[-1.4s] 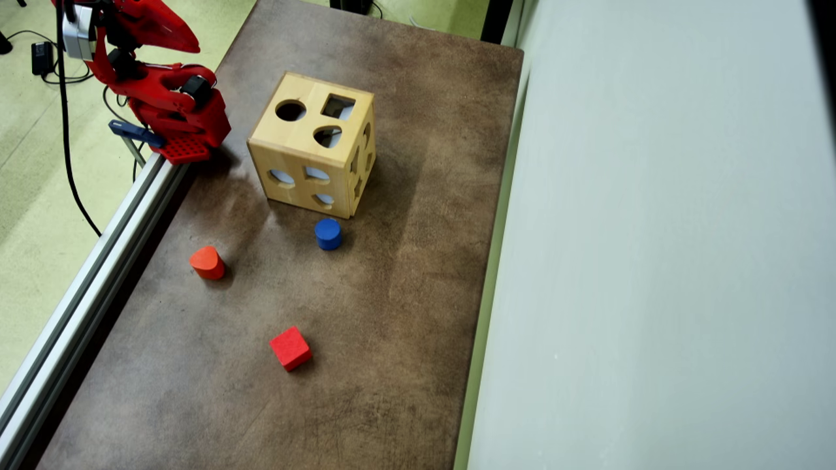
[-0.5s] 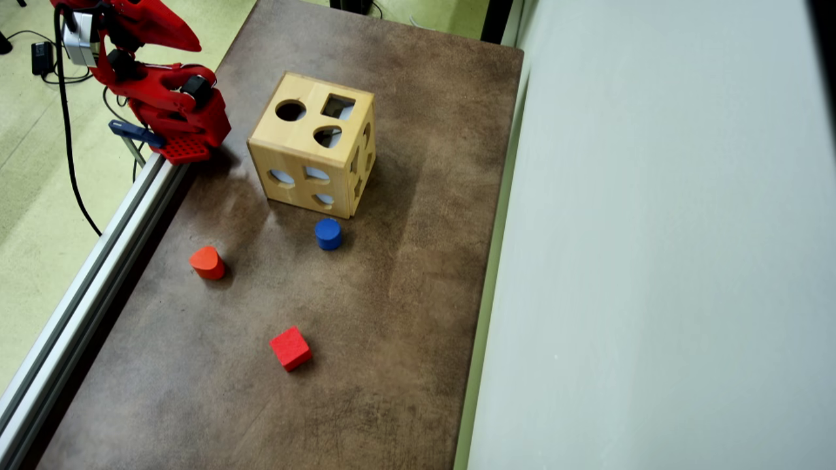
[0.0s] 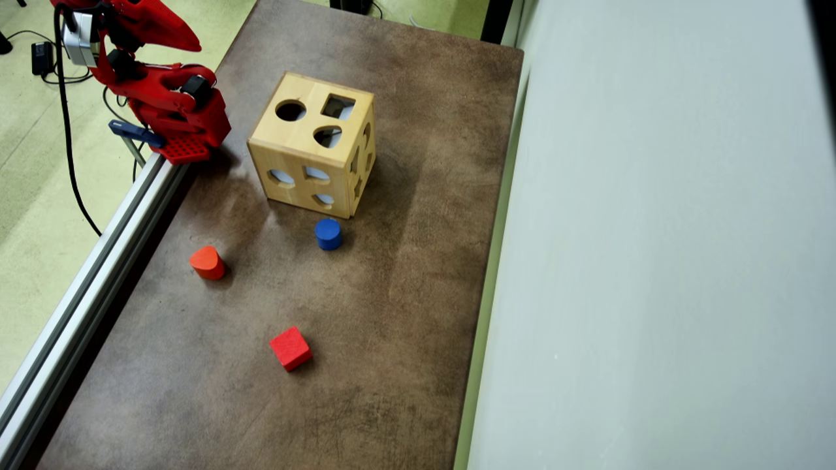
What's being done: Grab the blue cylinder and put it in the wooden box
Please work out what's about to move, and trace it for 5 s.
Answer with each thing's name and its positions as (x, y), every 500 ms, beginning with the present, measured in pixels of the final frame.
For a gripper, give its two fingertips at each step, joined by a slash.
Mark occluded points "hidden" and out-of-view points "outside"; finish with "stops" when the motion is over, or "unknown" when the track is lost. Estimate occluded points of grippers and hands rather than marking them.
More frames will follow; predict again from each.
gripper: (208, 54)/(208, 53) (223, 43)/(223, 42) (264, 70)/(264, 69) (289, 157)/(290, 158) (299, 192)/(299, 193) (312, 208)/(313, 208) (315, 212)/(315, 213) (311, 215)/(312, 215) (303, 231)/(304, 231) (318, 227)/(319, 227) (321, 225)/(329, 228)

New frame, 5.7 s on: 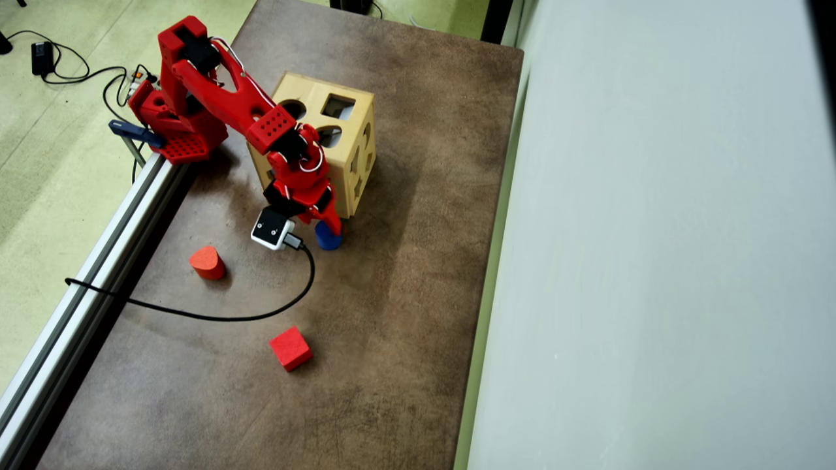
blue cylinder: (328, 234) (328, 234) (328, 234) (328, 234) (328, 234) (328, 233) (329, 228) (329, 223) (313, 183) (297, 143) (281, 103)
gripper: (311, 222)/(328, 232) (307, 220)/(324, 230) (307, 220)/(333, 235) (304, 222)/(330, 239) (310, 228)/(336, 244) (313, 232)/(338, 248) (313, 231)/(326, 240) (320, 226)/(334, 234) (292, 163)/(306, 168) (282, 115)/(299, 117) (273, 111)/(291, 113)

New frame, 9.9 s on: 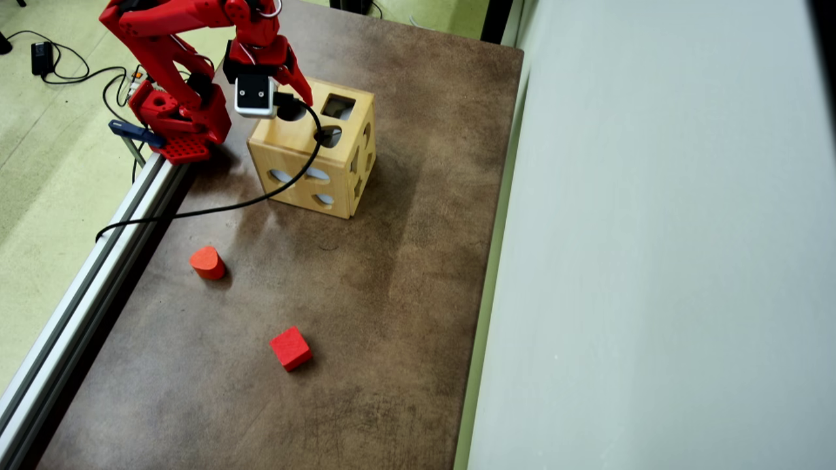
gripper: (273, 108)/(300, 110) (273, 107)/(300, 109) (248, 66)/(259, 56) (219, 49)/(222, 33) (211, 61)/(212, 49) (208, 59)/(208, 59) stops

